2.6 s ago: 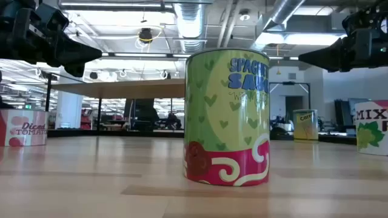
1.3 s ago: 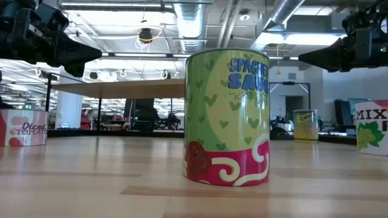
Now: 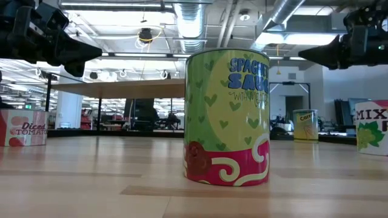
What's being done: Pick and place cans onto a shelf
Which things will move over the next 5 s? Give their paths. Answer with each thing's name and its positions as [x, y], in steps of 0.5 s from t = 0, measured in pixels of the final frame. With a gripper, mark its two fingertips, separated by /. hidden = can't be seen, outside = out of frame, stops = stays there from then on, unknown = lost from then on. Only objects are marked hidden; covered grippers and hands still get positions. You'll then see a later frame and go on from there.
small green can: hidden hidden hidden hidden hidden hidden hidden hidden [206, 39] [183, 60] [177, 70]
robot's right gripper: [298, 54]/[298, 54] [298, 32]/[298, 32] [269, 45]/[269, 45] [247, 99]/[247, 99] [240, 114]/[244, 113] [245, 129]/[250, 127] [253, 114]/[253, 114] [253, 44]/[253, 45] [203, 33]/[203, 33] [176, 59]/[176, 59] [181, 69]/[181, 69]

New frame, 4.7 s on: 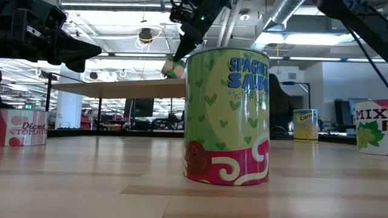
small green can: [173, 68] [179, 72] [184, 76] [185, 77] [185, 78] [185, 78] [185, 78] [185, 78] [185, 78] [185, 78] hidden
robot's left gripper: [100, 50]/[100, 50] [100, 50]/[100, 50] [100, 50]/[100, 50] [100, 50]/[100, 50] [100, 51]/[100, 51] [99, 51]/[99, 51] [98, 51]/[98, 51] [101, 38]/[101, 38] [130, 33]/[130, 33] [172, 62]/[172, 62] [196, 108]/[195, 109]
robot's right gripper: [175, 62]/[175, 62] [182, 69]/[182, 69] [184, 70]/[184, 70] [183, 70]/[184, 70] [180, 57]/[181, 57] [183, 34]/[183, 34] [194, 33]/[194, 33] [235, 49]/[235, 49] [247, 53]/[247, 53] stops

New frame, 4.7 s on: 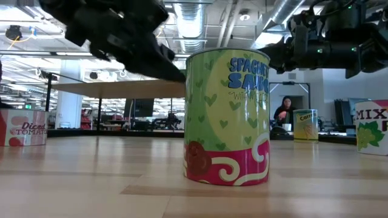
short orange and green can: hidden hidden hidden hidden [172, 54] [152, 56] [160, 81] stops
robot's left gripper: [186, 82]/[186, 82] [194, 119]/[191, 123] [194, 135]/[191, 140] [192, 124]/[192, 124] [166, 11]/[166, 11] [153, 61]/[153, 61] [164, 77]/[164, 77] [163, 79]/[163, 79] [163, 79]/[163, 79] [160, 63]/[161, 62] [153, 35]/[153, 35]

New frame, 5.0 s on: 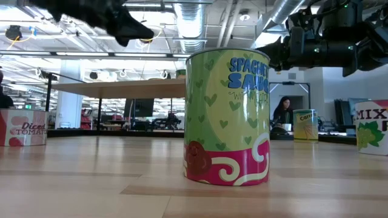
white and pink mixed fruit can: [381, 128] [381, 128] [381, 128] [381, 128] [374, 128] [259, 115] [169, 120] [155, 122] stops
robot's left gripper: [153, 35]/[153, 35] [138, 36]/[138, 36] [135, 45]/[135, 45] [135, 45]/[135, 45] [134, 50]/[134, 50] [134, 50]/[134, 50] [132, 46]/[132, 46] [132, 49]/[132, 49] [128, 50]/[128, 50] [132, 51]/[132, 51] [133, 63]/[133, 63]
robot's right gripper: [245, 53]/[245, 54] [248, 63]/[248, 63] [300, 73]/[300, 73] [379, 84]/[379, 85] [385, 116]/[383, 114] [250, 85]/[250, 85] [164, 97]/[164, 97] [157, 90]/[158, 90] [190, 51]/[190, 51] [215, 59]/[215, 59] [238, 74]/[238, 74]

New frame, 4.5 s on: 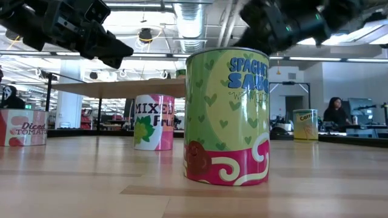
white and pink mixed fruit can: [154, 122] [154, 122] [154, 122] [153, 98] [152, 56] [151, 15] [146, 29] [140, 57] [136, 74] stops
robot's left gripper: [132, 51]/[132, 51] [133, 63]/[133, 63] [145, 82]/[137, 82] [147, 105]/[141, 106] [142, 72]/[142, 72] outside [135, 12]/[135, 12] [138, 54]/[138, 54] [143, 66]/[143, 66] [140, 67]/[140, 67] [138, 68]/[138, 68]
robot's right gripper: [215, 59]/[215, 59] [238, 74]/[238, 74] stops

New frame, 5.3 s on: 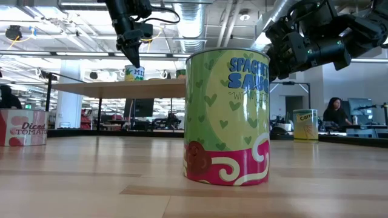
robot's left gripper: [138, 68]/[138, 68] [136, 58]/[137, 57] [137, 33]/[134, 30] [128, 47]/[123, 41] [35, 5]/[34, 4] outside outside outside outside outside outside
robot's right gripper: [238, 73]/[237, 73] [238, 73]/[237, 73] [238, 74]/[238, 74] [238, 74]/[238, 75] [238, 76]/[238, 76] [234, 61]/[234, 62] [225, 38]/[225, 38] [225, 34]/[225, 34] [220, 50]/[220, 50] [214, 57]/[214, 57] [214, 56]/[214, 56]

